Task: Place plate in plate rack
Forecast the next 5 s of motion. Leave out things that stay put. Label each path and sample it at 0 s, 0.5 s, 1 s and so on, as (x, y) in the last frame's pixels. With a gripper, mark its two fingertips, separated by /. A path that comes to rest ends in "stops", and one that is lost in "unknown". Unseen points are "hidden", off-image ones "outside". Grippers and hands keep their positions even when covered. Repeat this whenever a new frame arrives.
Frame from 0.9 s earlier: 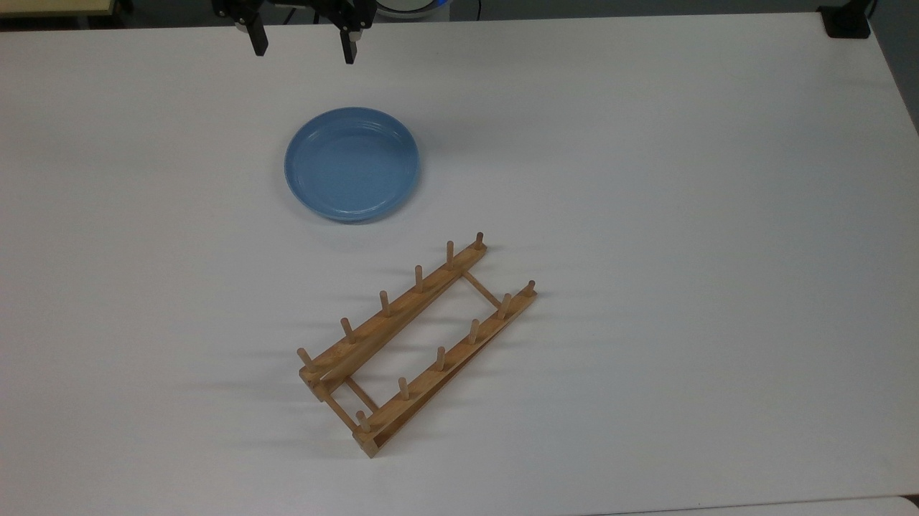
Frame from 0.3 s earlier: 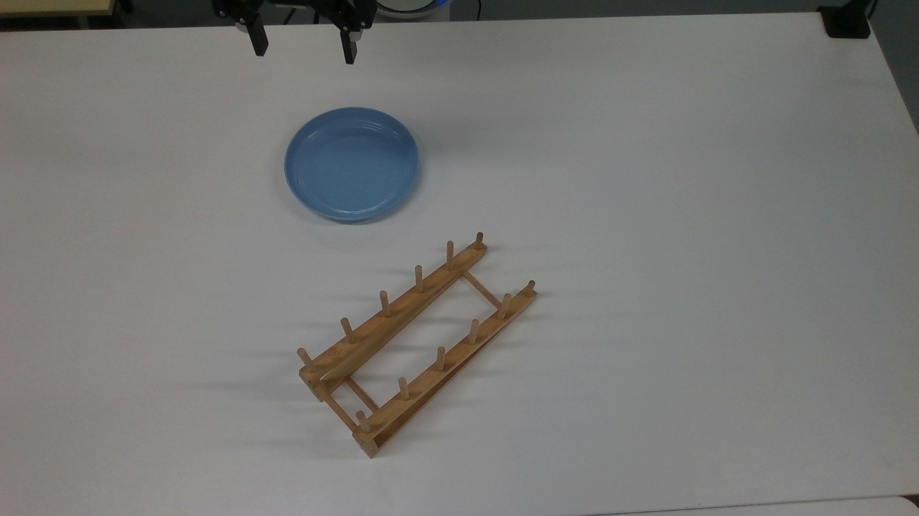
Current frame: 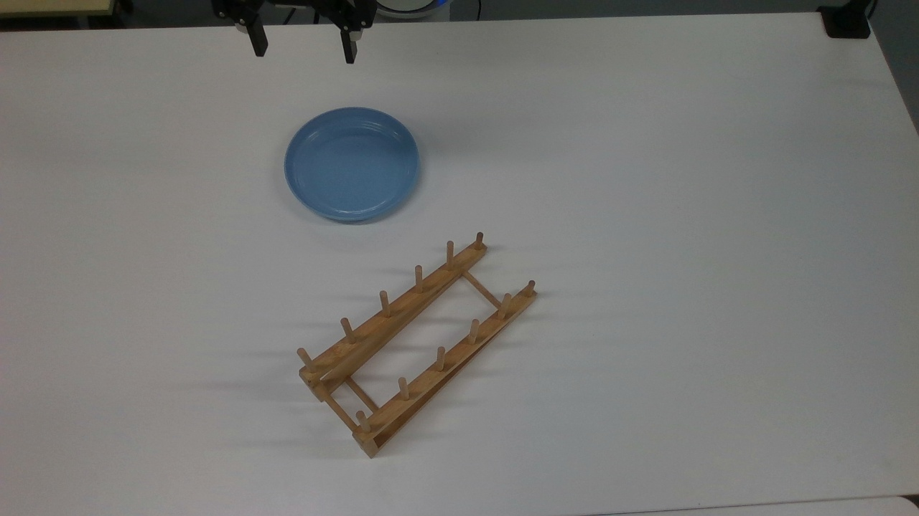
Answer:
blue plate: (352, 165) (352, 165) (352, 165) (352, 165) (349, 168) (352, 181) (326, 179) (274, 169) (243, 206) (317, 272) (371, 303)
gripper: (265, 52)/(347, 59) (243, 61)/(323, 48) (251, 124)/(318, 111) (258, 177)/(317, 164) (278, 203)/(308, 197) (287, 203)/(297, 201) (272, 193)/(278, 192) (190, 143)/(195, 143) (142, 150)/(148, 151) (233, 216)/(239, 219) (304, 237)/(309, 239)

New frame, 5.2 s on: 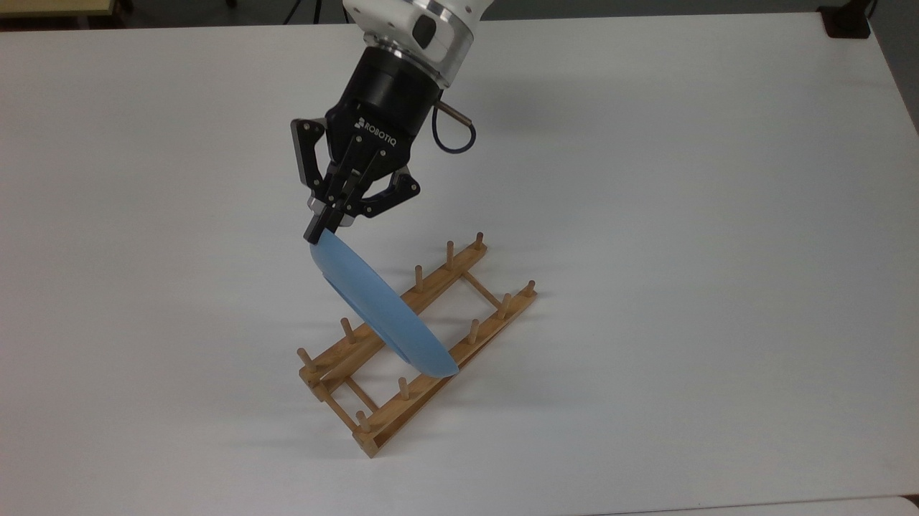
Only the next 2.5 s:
blue plate: (383, 305) (381, 328) (384, 338) stops
gripper: (309, 243)/(314, 245) (315, 273)/(319, 275) (321, 281)/(343, 290) (290, 242)/(369, 280) (270, 171)/(353, 217) (311, 89)/(383, 129)

